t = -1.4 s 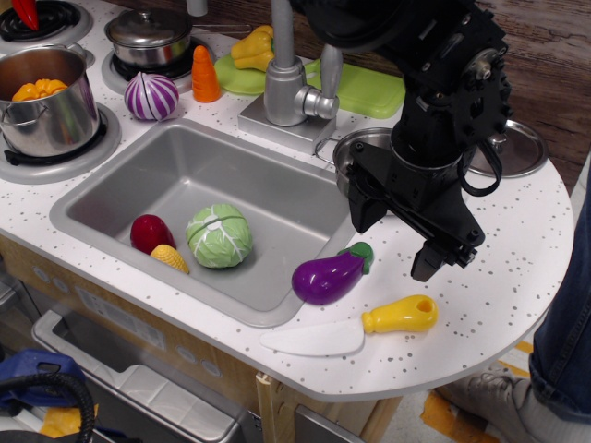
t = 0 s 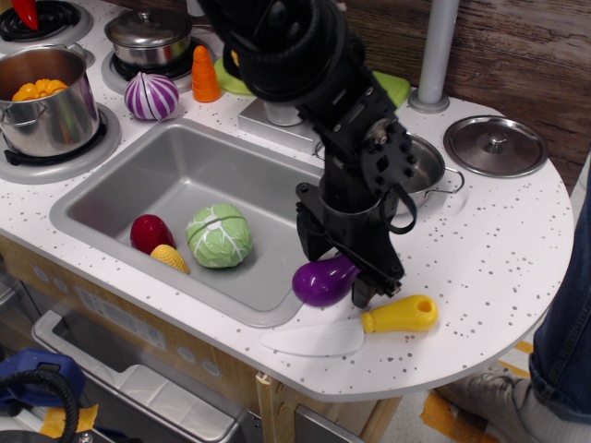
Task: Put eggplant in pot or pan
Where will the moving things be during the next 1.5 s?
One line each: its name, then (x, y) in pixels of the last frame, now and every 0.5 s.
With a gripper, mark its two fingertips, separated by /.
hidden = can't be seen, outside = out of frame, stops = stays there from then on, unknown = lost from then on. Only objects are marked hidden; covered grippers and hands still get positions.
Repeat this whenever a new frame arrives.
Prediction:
purple toy eggplant: (330, 276) (326, 278) (333, 249) (351, 186)
black robot gripper: (313, 258)/(360, 304) (319, 266)/(353, 298) (331, 240)/(359, 265) (349, 178)/(378, 203)

